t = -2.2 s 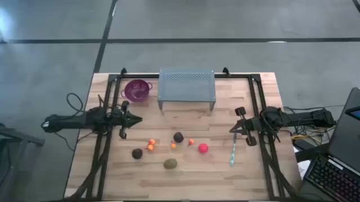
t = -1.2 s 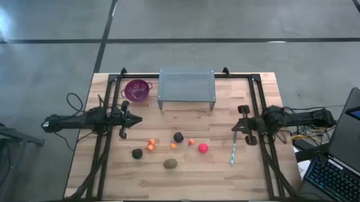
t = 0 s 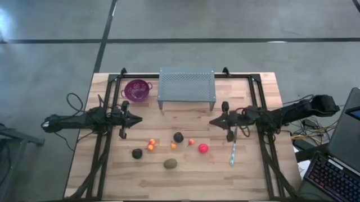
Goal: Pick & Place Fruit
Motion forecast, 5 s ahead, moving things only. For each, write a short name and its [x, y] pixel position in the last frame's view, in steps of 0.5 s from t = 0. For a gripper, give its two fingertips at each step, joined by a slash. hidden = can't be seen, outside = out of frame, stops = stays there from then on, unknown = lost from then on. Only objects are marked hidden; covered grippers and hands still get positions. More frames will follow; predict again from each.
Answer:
robot's left gripper: [144, 120]/[143, 121] [143, 117]/[143, 119] [143, 115]/[143, 116] [142, 110]/[143, 113] [138, 96]/[142, 103] [137, 99]/[141, 104] [139, 97]/[143, 102] [136, 95]/[140, 101] [134, 94]/[138, 100] [136, 97]/[139, 102] [136, 96]/[140, 101]
robot's right gripper: [208, 122]/[208, 122] [202, 124]/[202, 121] [198, 127]/[198, 119] [210, 119]/[211, 114] [212, 112]/[212, 108] [209, 113]/[209, 111] [209, 113]/[210, 110] [209, 112]/[210, 111] [209, 113]/[210, 110] [209, 113]/[210, 110] [210, 116]/[211, 111]

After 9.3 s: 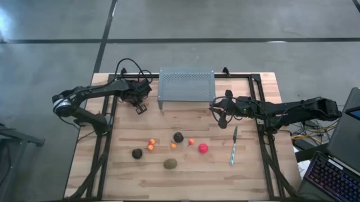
purple colander: [133, 92] [133, 90] [134, 87] [134, 85] [145, 77] [155, 71] [163, 75] [169, 78] stops
robot's left gripper: [138, 101]/[138, 101] [138, 101]/[138, 101] [138, 101]/[138, 101] [140, 92]/[140, 92] [147, 82]/[147, 82] [158, 84]/[158, 84] [166, 86]/[166, 86] [168, 89]/[168, 89] [169, 90]/[169, 90] stops

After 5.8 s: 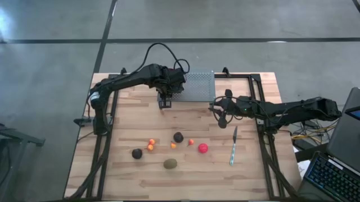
robot's left gripper: [169, 93]/[169, 94] [169, 91]/[169, 92] [169, 89]/[169, 93] [165, 83]/[166, 89] [157, 82]/[159, 88] [151, 99]/[153, 105] [148, 121]/[149, 128] [143, 126]/[144, 131] [139, 128]/[143, 137] [137, 135]/[140, 144] [139, 144]/[143, 153]

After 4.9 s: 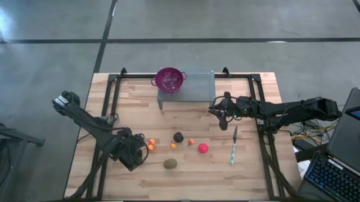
dark round fruit: hidden hidden hidden hidden hidden hidden hidden hidden [148, 139] [153, 124] [159, 106]
robot's left gripper: [138, 143]/[142, 152] [134, 148]/[139, 158] [134, 148]/[138, 158] [135, 149]/[138, 159] [135, 149]/[138, 159] [136, 148]/[139, 158] [136, 149]/[138, 158] [136, 149]/[138, 158] [146, 138]/[150, 146] [154, 117]/[160, 124] [157, 101]/[165, 107]

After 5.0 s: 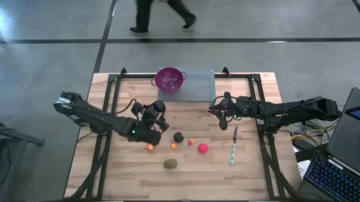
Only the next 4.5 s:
dark round fruit: [159, 106] [166, 93] [169, 82] [169, 76] [169, 76] [169, 77] [169, 78] [168, 79] stops
robot's left gripper: [157, 101]/[165, 107] [164, 88]/[173, 94] [168, 76]/[176, 83] [167, 71]/[174, 77] [165, 69]/[172, 74] [167, 75]/[174, 80] [168, 75]/[175, 80] [166, 75]/[173, 80] [166, 77]/[172, 83] [165, 77]/[172, 83]
robot's right gripper: [208, 111]/[208, 108] [208, 112]/[209, 108] [208, 112]/[209, 108] [213, 112]/[214, 108] [219, 110]/[220, 109] [220, 113]/[220, 113] stops

